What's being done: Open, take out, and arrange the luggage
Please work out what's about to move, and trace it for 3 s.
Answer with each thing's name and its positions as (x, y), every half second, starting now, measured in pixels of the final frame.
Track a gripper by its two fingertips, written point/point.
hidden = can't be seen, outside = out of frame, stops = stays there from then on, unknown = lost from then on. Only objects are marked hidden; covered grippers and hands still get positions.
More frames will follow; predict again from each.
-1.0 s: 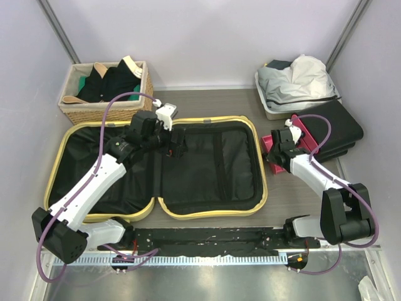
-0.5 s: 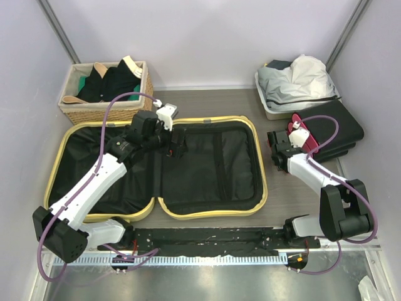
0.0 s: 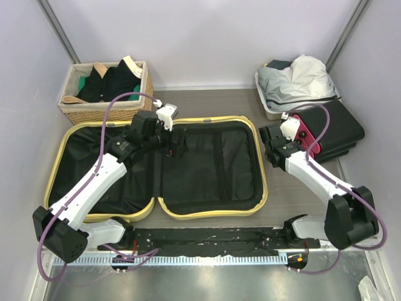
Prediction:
robot's left gripper: (168, 141)/(187, 149) (167, 141)/(187, 149) (166, 140)/(186, 149) (166, 141)/(186, 149) (161, 140)/(182, 146) (131, 131)/(154, 131) (120, 126)/(144, 125)
robot's right gripper: (279, 150)/(284, 152) (279, 166)/(284, 168) (291, 160)/(296, 162) (298, 156)/(302, 157) (283, 145)/(294, 148) (289, 123)/(302, 129) (291, 129)/(304, 134)

